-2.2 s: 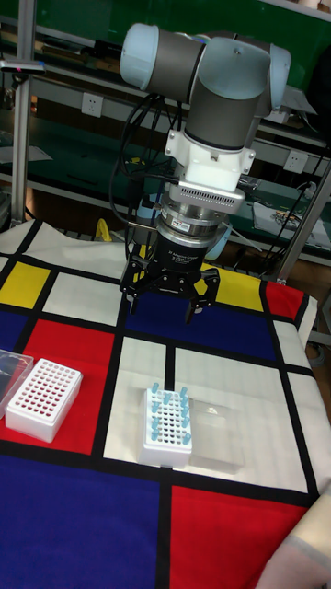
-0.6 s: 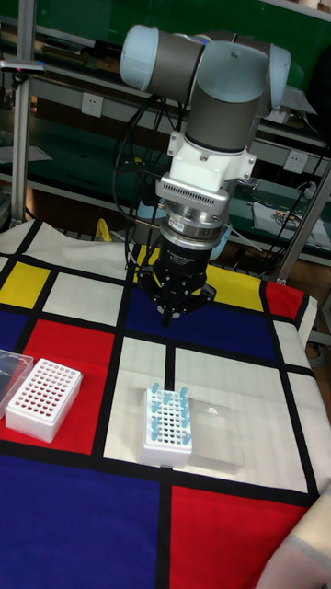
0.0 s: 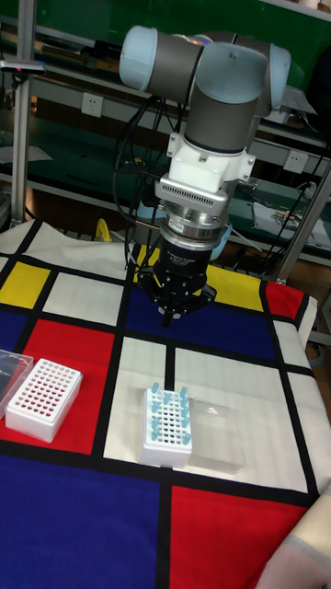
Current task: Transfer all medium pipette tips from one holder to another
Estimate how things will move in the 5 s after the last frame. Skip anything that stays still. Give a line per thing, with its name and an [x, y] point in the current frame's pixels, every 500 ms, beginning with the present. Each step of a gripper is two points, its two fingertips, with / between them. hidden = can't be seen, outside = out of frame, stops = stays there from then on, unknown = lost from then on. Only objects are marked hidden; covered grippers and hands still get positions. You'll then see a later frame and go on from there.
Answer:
black two-finger gripper: [164, 326]/[168, 327] [163, 326]/[168, 327] [163, 326]/[168, 327] [163, 327]/[167, 328] [163, 327]/[167, 328] [162, 328]/[166, 329] [168, 328]/[172, 329] [176, 324]/[180, 325] [184, 321]/[188, 323] [186, 319]/[190, 321] [186, 318]/[190, 319]

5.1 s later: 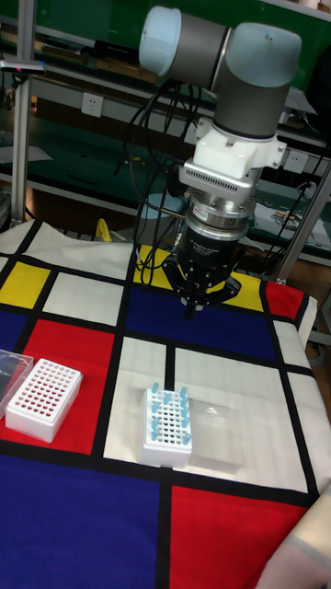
black two-finger gripper: [186, 317]/[190, 319] [181, 317]/[185, 318] [181, 325]/[185, 326] [178, 332]/[187, 334] [169, 338]/[192, 343] [165, 346]/[186, 351] [160, 353]/[179, 358] [161, 351]/[178, 355] [162, 349]/[177, 352] [164, 350]/[178, 353] [167, 351]/[180, 354]

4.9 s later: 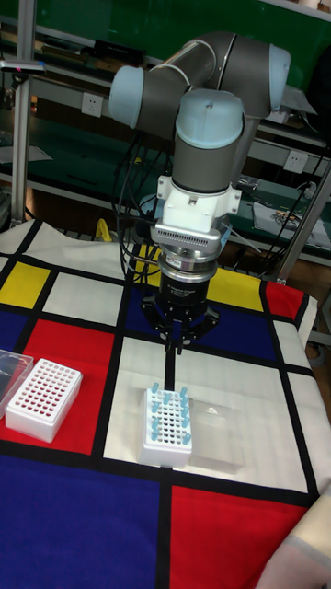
black two-finger gripper: [167, 351]/[179, 354] [169, 352]/[182, 355] [165, 350]/[178, 353] [160, 352]/[174, 356] [155, 363]/[169, 366] [149, 380]/[165, 384] [147, 390]/[163, 393] [147, 393]/[163, 396] [148, 394]/[164, 396] [147, 392]/[163, 395] [147, 391]/[162, 393]

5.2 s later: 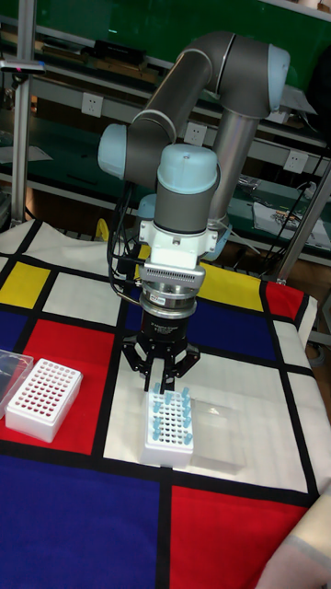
light blue pipette tip: [156, 392] [156, 392] [156, 392] [156, 392] [156, 392] [155, 392] [154, 392] [152, 391] [153, 387] [157, 378] [158, 368]
black two-finger gripper: [146, 390]/[162, 393] [147, 391]/[163, 394] [149, 390]/[164, 393] [149, 388]/[165, 391] [150, 386]/[164, 389] [151, 387]/[161, 389] [151, 387]/[159, 389] [149, 386]/[157, 388] [151, 380]/[158, 383] [154, 370]/[162, 372] [156, 359]/[163, 361]

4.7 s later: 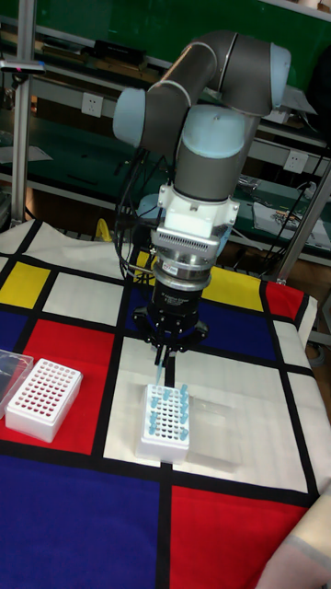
light blue pipette tip: [159, 373] [157, 363] [154, 352] [148, 349] [150, 351] [138, 352] [114, 342] [90, 332] [72, 335] [54, 338] [43, 341]
black two-finger gripper: [156, 364]/[164, 366] [155, 354]/[163, 356] [152, 343]/[160, 345] [147, 340]/[154, 343] [148, 343]/[156, 345] [136, 342]/[144, 345] [112, 332]/[120, 334] [88, 322]/[96, 324] [69, 325]/[77, 327] [50, 328]/[58, 330] [39, 332]/[47, 333]

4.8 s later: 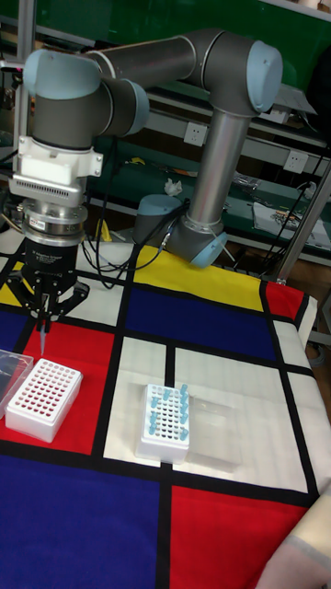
light blue pipette tip: [43, 340] [43, 343] [44, 347] [44, 348] [44, 347] [44, 347] [44, 347] [44, 347] [45, 348] [46, 350] [47, 352]
black two-finger gripper: [39, 330]/[47, 332] [39, 334]/[47, 335] [40, 338]/[48, 339] [40, 339]/[48, 340] [40, 339]/[49, 340] [40, 338]/[49, 340] [41, 338]/[49, 340] [41, 337]/[49, 339] [42, 339]/[50, 341] [43, 341]/[51, 343] [43, 343]/[51, 345]

